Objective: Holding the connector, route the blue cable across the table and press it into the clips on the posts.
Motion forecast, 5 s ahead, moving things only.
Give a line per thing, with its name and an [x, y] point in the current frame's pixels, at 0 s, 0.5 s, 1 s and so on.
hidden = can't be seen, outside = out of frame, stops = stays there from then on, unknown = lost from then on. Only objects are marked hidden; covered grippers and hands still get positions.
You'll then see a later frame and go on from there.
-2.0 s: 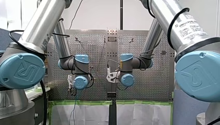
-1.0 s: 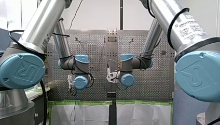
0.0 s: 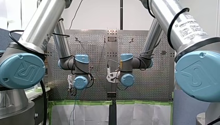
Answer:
blue cable with connector: [81, 96] [81, 96] [81, 96] [81, 96] [81, 96] [81, 97] [81, 99] [81, 99] [81, 98] [80, 95] [79, 90]
robot's left gripper: [90, 75] [90, 76] [90, 75] [90, 75] [90, 75] [90, 79] [90, 80] [90, 80] [90, 79] [85, 74] [84, 62]
robot's right gripper: [118, 74] [118, 74] [118, 74] [118, 74] [118, 74] [116, 78] [117, 86] [117, 86] [117, 86] [111, 72] [108, 60]

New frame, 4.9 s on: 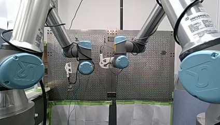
blue cable with connector: [79, 91] [76, 87] [72, 84] [71, 82] [71, 81] [69, 81] [67, 81] [68, 81] [68, 81] [67, 81] [66, 80]
robot's left gripper: [84, 64] [81, 55] [78, 45] [76, 42] [73, 39] [69, 37] [70, 38] [70, 37] [70, 38] [70, 38] [70, 42]
robot's right gripper: [109, 63] [106, 49] [103, 47] [101, 39] [96, 41] [94, 41] [94, 39] [94, 42] [94, 42] [95, 41] [98, 40]

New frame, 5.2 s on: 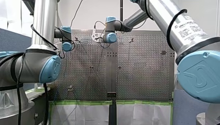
blue cable with connector: [65, 80] [65, 80] [66, 80] [71, 80] [76, 79] [74, 79] [75, 79] [74, 79] [73, 80] [72, 82] [71, 84]
robot's left gripper: [70, 42] [68, 43] [69, 44] [71, 45] [72, 39] [78, 38] [82, 35] [83, 39] [83, 39] [83, 41] [84, 48]
robot's right gripper: [98, 40] [98, 40] [98, 41] [98, 41] [98, 41] [98, 41] [98, 41] [99, 41] [99, 41] [98, 42] [99, 47]

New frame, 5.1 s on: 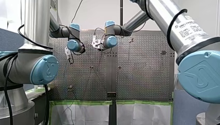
robot's left gripper: [84, 49] [84, 57] [83, 63] [84, 65] [83, 68] [85, 67] [85, 68] [84, 65] [85, 67] [84, 68] [86, 66]
robot's right gripper: [99, 49] [102, 56] [102, 62] [103, 66] [104, 66] [106, 67] [109, 67] stops

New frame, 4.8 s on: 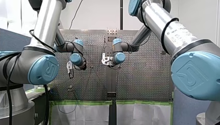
blue cable with connector: [70, 84] [70, 83] [71, 82] [71, 81] [71, 80] [71, 79] [71, 79] [71, 79] [72, 76] [72, 72] [73, 68]
robot's left gripper: [85, 66] [88, 67] [93, 64] [95, 64] [99, 66] [101, 66] [101, 69] [101, 69] [100, 67] [100, 57] [98, 46]
robot's right gripper: [109, 65] [109, 66] [110, 66] [110, 65] [110, 65] [110, 65] [111, 65] [111, 65] [111, 60] [112, 49] [114, 36]

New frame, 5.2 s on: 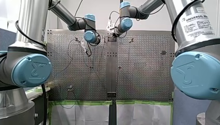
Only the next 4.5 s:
blue cable with connector: [74, 66] [74, 66] [75, 65] [76, 64] [77, 64] [77, 63] [78, 63] [78, 62] stops
robot's left gripper: [98, 40] [100, 41] [100, 41] [99, 44] [99, 45] [98, 44] [100, 40] [103, 33] [111, 33] [114, 35]
robot's right gripper: [114, 35] [115, 36] [115, 36] [119, 37] [120, 37] [122, 37] [123, 37] [124, 36] [125, 34] [126, 34]

